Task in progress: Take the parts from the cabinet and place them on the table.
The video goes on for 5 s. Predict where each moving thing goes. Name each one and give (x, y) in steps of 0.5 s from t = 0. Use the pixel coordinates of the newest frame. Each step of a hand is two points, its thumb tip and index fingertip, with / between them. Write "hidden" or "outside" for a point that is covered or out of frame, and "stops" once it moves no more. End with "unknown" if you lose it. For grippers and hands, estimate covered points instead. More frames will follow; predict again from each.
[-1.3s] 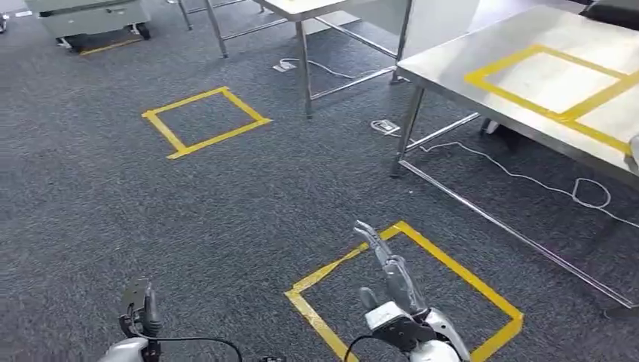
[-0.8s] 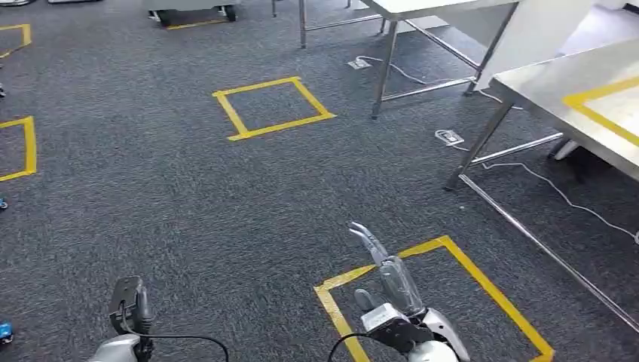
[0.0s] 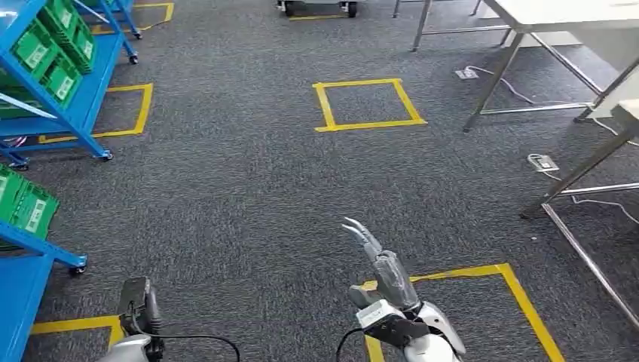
left robot hand: (155, 315)/(149, 281) (158, 305)/(150, 272) (189, 289)/(182, 258) (210, 277)/(204, 247) (217, 272)/(211, 242) (187, 294)/(181, 262) (128, 316)/(126, 284) (122, 330)/(119, 299) (112, 335)/(110, 303) (120, 352)/(117, 325) (130, 360)/(128, 337)
right robot hand: (353, 288)/(341, 225) (350, 284)/(337, 221) (376, 287)/(362, 224) (394, 288)/(381, 226) (401, 287)/(388, 226) (378, 299)/(366, 236) (357, 299)/(345, 235) (363, 304)/(351, 240) (369, 303)/(359, 238) (398, 314)/(398, 246) (415, 316)/(418, 250)

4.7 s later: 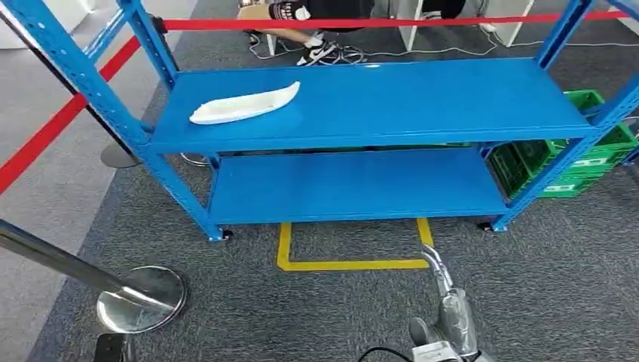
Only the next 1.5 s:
right robot hand: (415, 320)/(420, 252) (415, 314)/(416, 248) (426, 313)/(426, 247) (432, 312)/(431, 247)

